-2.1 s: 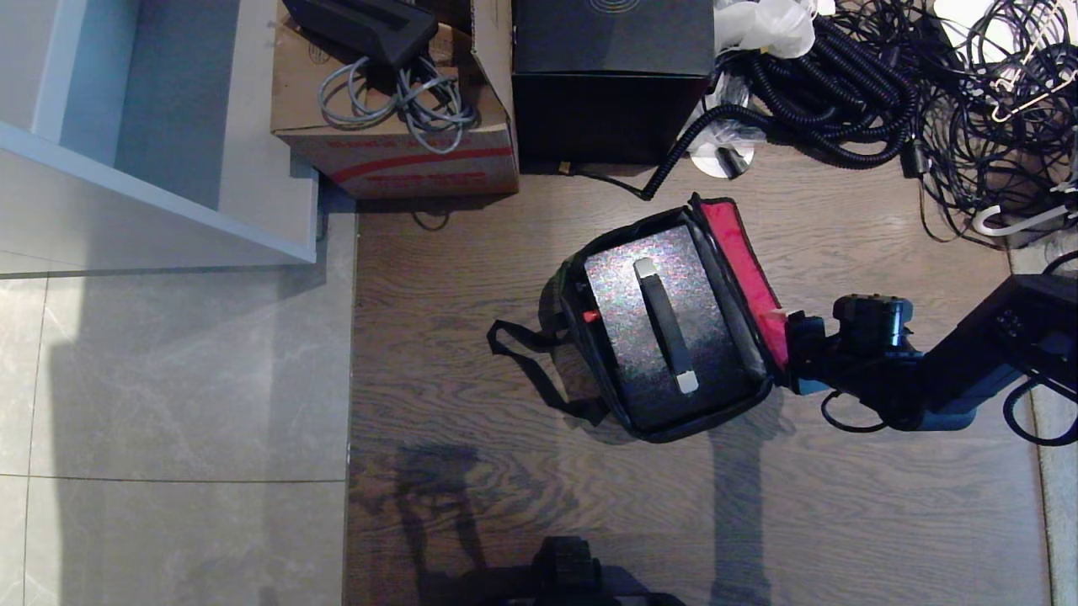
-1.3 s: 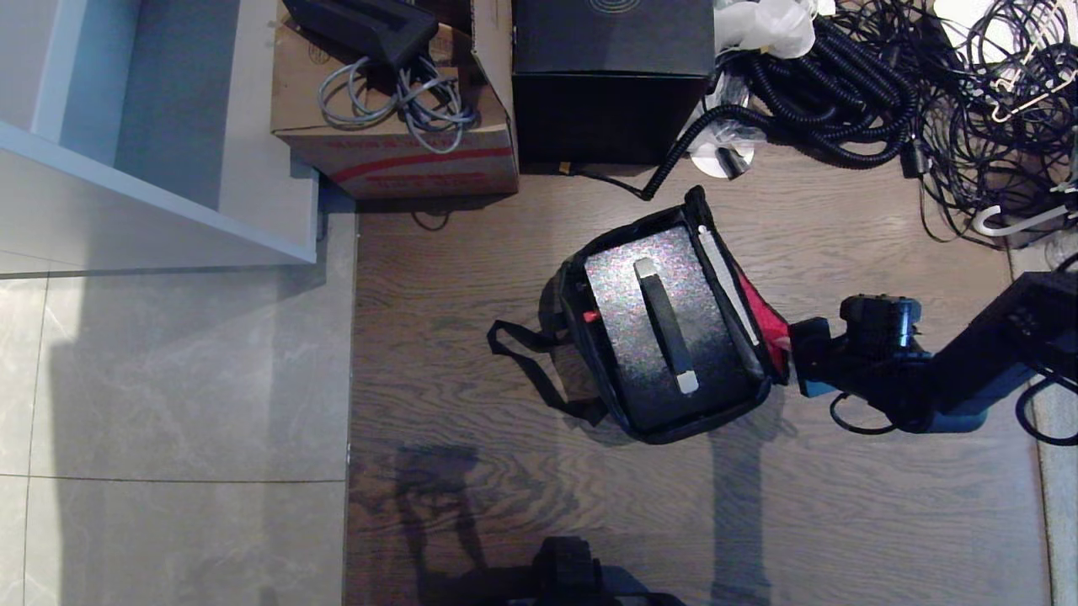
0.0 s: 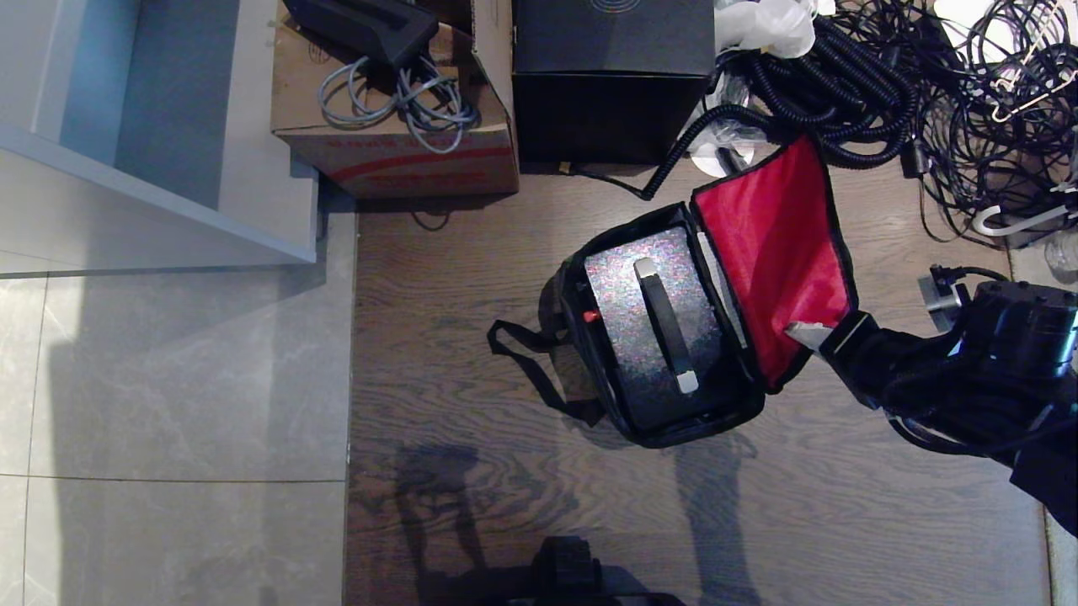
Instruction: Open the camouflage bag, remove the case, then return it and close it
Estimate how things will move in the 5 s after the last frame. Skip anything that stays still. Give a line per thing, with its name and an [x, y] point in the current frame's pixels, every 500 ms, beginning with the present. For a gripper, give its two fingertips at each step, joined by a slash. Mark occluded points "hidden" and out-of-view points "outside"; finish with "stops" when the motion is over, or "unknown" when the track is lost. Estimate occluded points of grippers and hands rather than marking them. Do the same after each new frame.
camouflage bag: [696, 301] [678, 310] [669, 316] [667, 316] [667, 316] [667, 317] [665, 318] stops
robot's right gripper: [788, 321]/[790, 322] [757, 354]/[764, 360] [687, 405]/[719, 426] [686, 360]/[714, 401] [746, 235]/[759, 267] [733, 228]/[734, 229] [692, 257]/[693, 258] [701, 270]/[701, 271] [730, 219]/[730, 220] [705, 240]/[706, 241] [706, 283]/[706, 285]

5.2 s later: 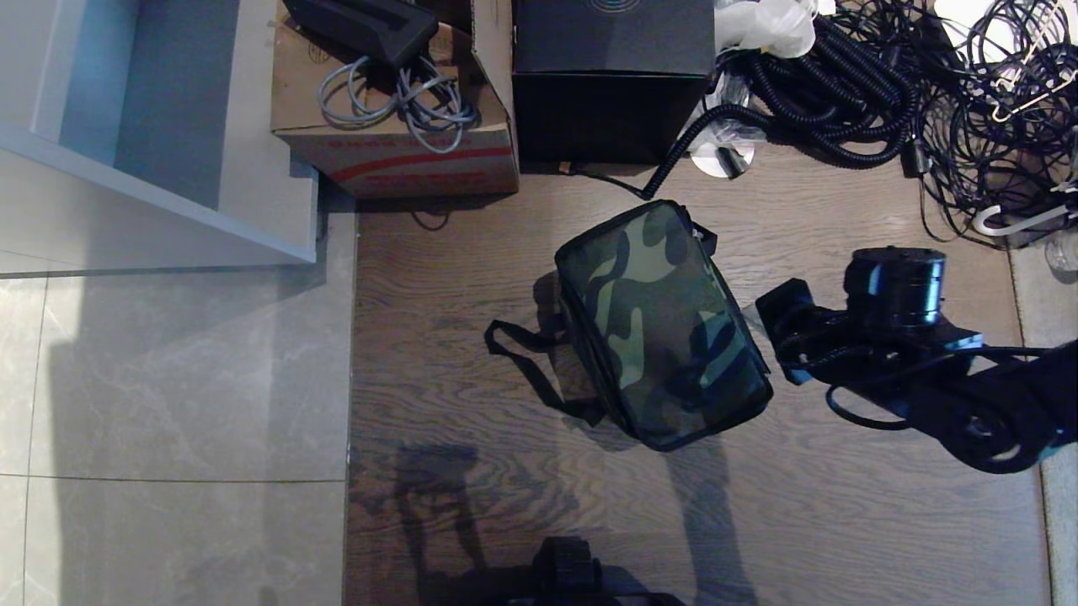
camouflage bag: [660, 325] [660, 325] [660, 325] [660, 325] [660, 325] [660, 325] [660, 325] [658, 330] [652, 343] [647, 362] [641, 383]
robot's right gripper: [746, 299]/[747, 300] [843, 355]/[844, 356] [1002, 515]/[1004, 515] [1068, 590]/[1070, 589] outside outside stops

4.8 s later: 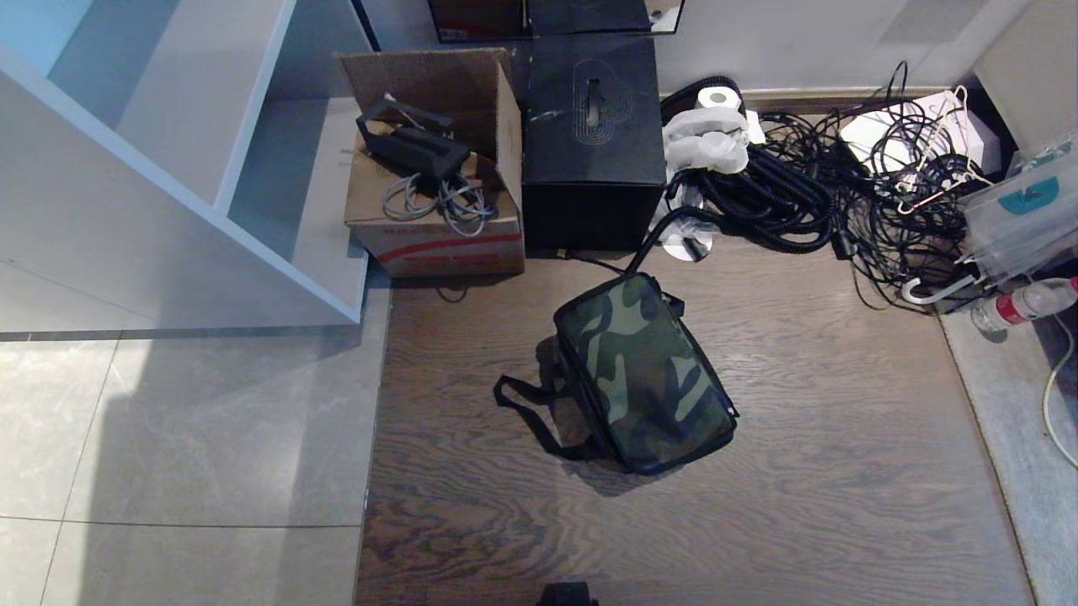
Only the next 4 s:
camouflage bag: [643, 374] [638, 397] [634, 421] [632, 445] [629, 470] [628, 494] [627, 515] stops

